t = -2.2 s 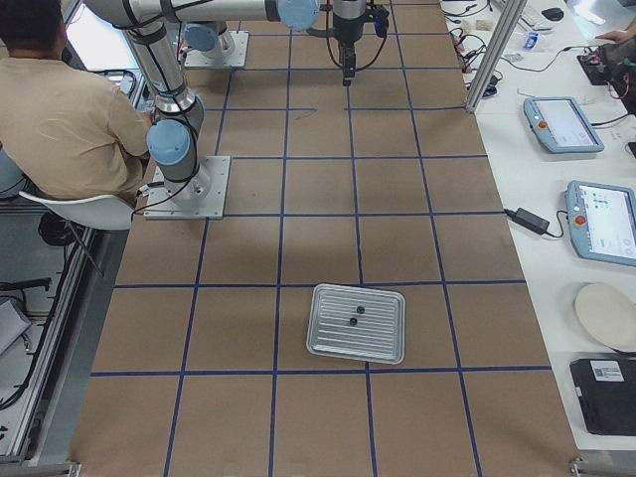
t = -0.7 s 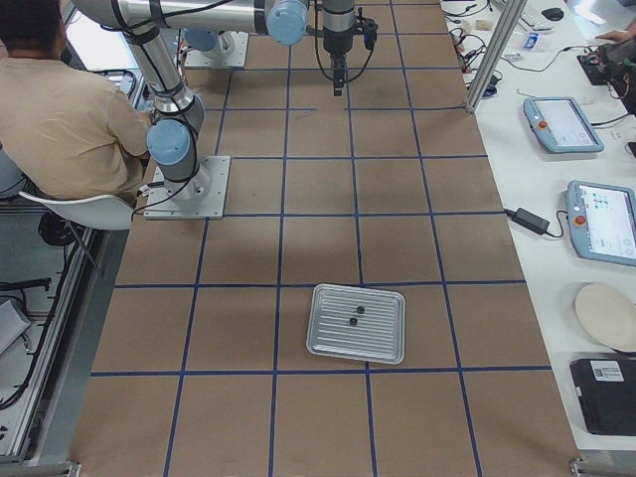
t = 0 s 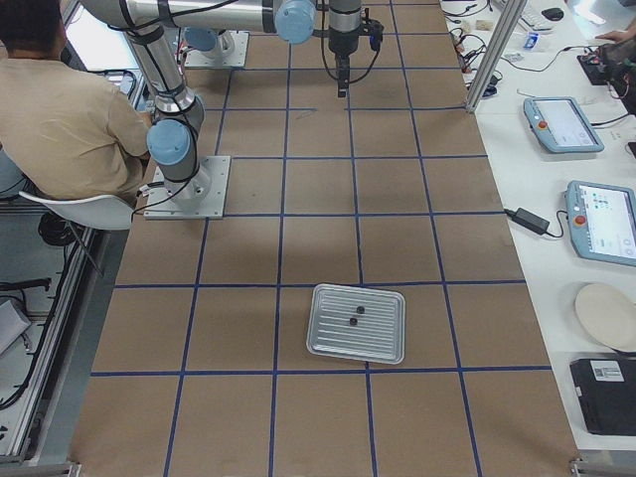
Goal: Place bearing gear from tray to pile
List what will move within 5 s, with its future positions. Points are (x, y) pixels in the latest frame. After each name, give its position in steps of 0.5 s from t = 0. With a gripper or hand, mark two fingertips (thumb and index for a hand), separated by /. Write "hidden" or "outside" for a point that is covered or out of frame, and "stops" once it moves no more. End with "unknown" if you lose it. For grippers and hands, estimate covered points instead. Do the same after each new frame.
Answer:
small black bearing gear: (360, 310) (360, 310) (360, 310) (360, 310) (360, 310) (360, 310) (360, 310) (361, 310) (365, 311) (374, 289) (387, 223)
robot's left gripper: (339, 1)/(341, 14) (339, 1)/(341, 14) (339, 1)/(341, 14) (339, 1)/(340, 14) (337, 1)/(339, 14) (337, 1)/(339, 14) (338, 1)/(339, 14) (343, 6)/(346, 19) (349, 4)/(352, 17) stops
robot's right gripper: (340, 77)/(342, 96) (349, 96)/(351, 117) (357, 142)/(364, 165) (361, 204)/(373, 230) (361, 263)/(379, 288) (356, 289)/(377, 312) (353, 294)/(375, 315) (354, 301)/(374, 319) (360, 308)/(367, 315) (372, 294)/(377, 300) (388, 214)/(392, 220)

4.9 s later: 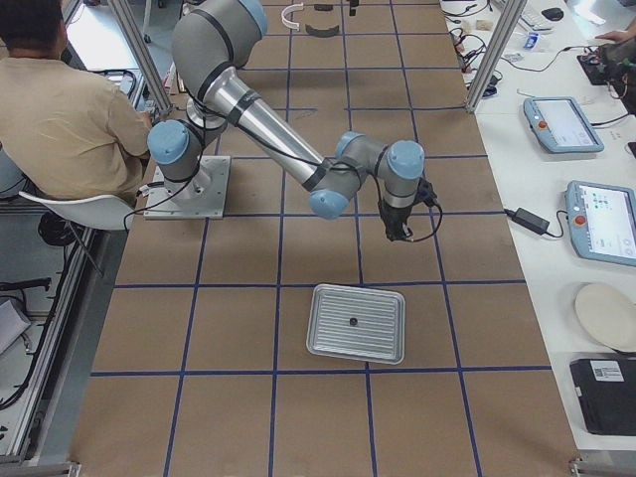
small black bearing gear: (393, 237) (369, 175) (346, 113) (339, 103) (337, 103) hidden hidden (337, 103) stops
pole tool with green handle: hidden hidden hidden hidden hidden hidden hidden hidden (84, 64) hidden (101, 71)
robot's left gripper: (350, 3)/(353, 16) (347, 4)/(350, 17) (345, 6)/(348, 19) (340, 9)/(343, 22) (333, 13)/(335, 26) (332, 13)/(334, 26) (331, 14)/(332, 28) (332, 21)/(333, 34) (343, 16)/(344, 29) (343, 4)/(344, 17) (342, 43)/(346, 57)
robot's right gripper: (390, 235)/(394, 241) (372, 152)/(374, 157) (347, 104)/(347, 108) (338, 94)/(338, 99) (361, 104)/(363, 120) (376, 153)/(380, 175) (360, 224)/(361, 250) (352, 283)/(357, 314) (357, 305)/(363, 336) (349, 310)/(354, 334) (352, 314)/(356, 332)

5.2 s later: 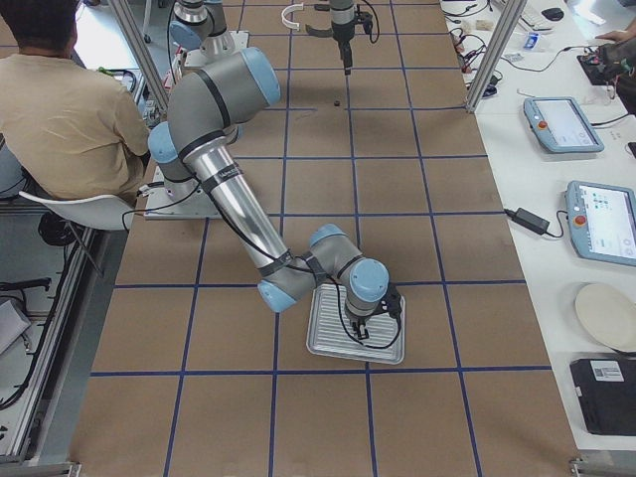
small black bearing gear: (337, 103) (337, 103) (337, 103) (337, 103) (337, 103) (337, 103) (343, 81) (352, 41) hidden hidden hidden
small black bearing gear: hidden hidden hidden (372, 313) (375, 286) (379, 258) (378, 232) (373, 208) (358, 162) (342, 115) (333, 93)
pole tool with green handle: (101, 71) hidden hidden (103, 73) (103, 72) (102, 70) hidden hidden hidden (90, 62) (72, 62)
human hand on the left: outside outside outside outside outside (97, 71)/(109, 75) (95, 85)/(106, 87) (91, 109)/(100, 108) (89, 110)/(98, 109) (87, 110)/(97, 108) (69, 99)/(77, 96)
robot's left gripper: (345, 60)/(349, 74) (343, 89)/(346, 104) (340, 94)/(343, 110) (337, 94)/(339, 109) (337, 100)/(339, 108) (337, 101)/(338, 108) (342, 96)/(342, 100) (353, 41)/(353, 46) outside/(346, 1) outside outside/(326, 0)
robot's right gripper: (353, 314)/(356, 331) (356, 316)/(359, 329) (357, 317)/(359, 325) (371, 302)/(373, 309) (382, 276)/(385, 283) (380, 248)/(382, 255) (377, 237)/(379, 244) (372, 206)/(373, 213) (368, 147)/(368, 152) (350, 101)/(350, 105) (332, 88)/(330, 93)

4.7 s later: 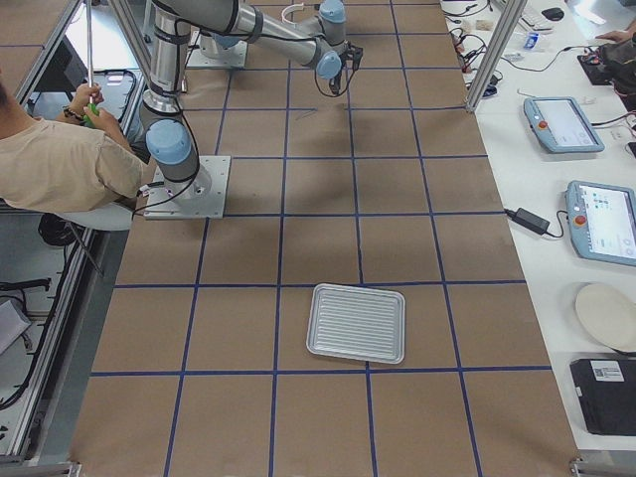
pole tool with green handle: (90, 62) (54, 62) (18, 63) (15, 69) (19, 76) (22, 83) (27, 85) (31, 86) (33, 80) (32, 63) (30, 46)
human hand on the left: (86, 109)/(96, 107) (53, 89)/(58, 84) (20, 69)/(20, 62) (25, 74)/(25, 65) (37, 84)/(39, 74) (49, 93)/(52, 82) (54, 95)/(57, 85) (59, 98)/(62, 88) (60, 90)/(63, 82) (55, 67)/(59, 65) (50, 45)/(56, 48)
robot's left gripper: outside (326, 2)/(325, 5) outside/(324, 5) outside/(329, 9) (329, 39)/(332, 52) (332, 73)/(335, 87) (331, 83)/(332, 98) (331, 88)/(332, 99) (334, 89)/(334, 92) (342, 51)/(342, 55) (341, 0)/(340, 3)
robot's right gripper: (338, 90)/(337, 94) (333, 88)/(331, 95) (357, 80)/(353, 98) (372, 84)/(370, 103) (357, 68)/(358, 88) (351, 63)/(352, 82) (350, 68)/(351, 87) (355, 61)/(356, 80) (357, 57)/(359, 76) (354, 58)/(356, 77) (348, 64)/(352, 83)

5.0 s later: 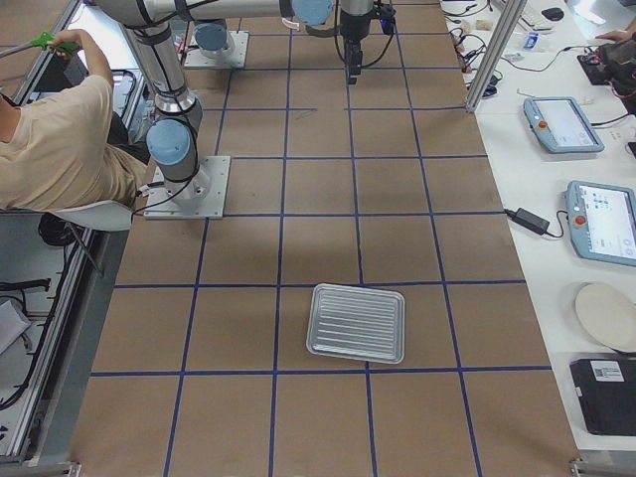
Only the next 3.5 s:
pole tool with green handle: (30, 46) (20, 35) (12, 25) hidden hidden hidden hidden (38, 33)
human hand on the left: (50, 44)/(56, 48) (26, 33)/(34, 37) (4, 24)/(14, 28) outside outside outside outside (60, 29)/(66, 38)
robot's left gripper: outside/(340, 2) outside (320, 8)/(318, 11) (320, 7)/(318, 11) outside/(321, 6) outside/(341, 3) outside/(345, 3) outside

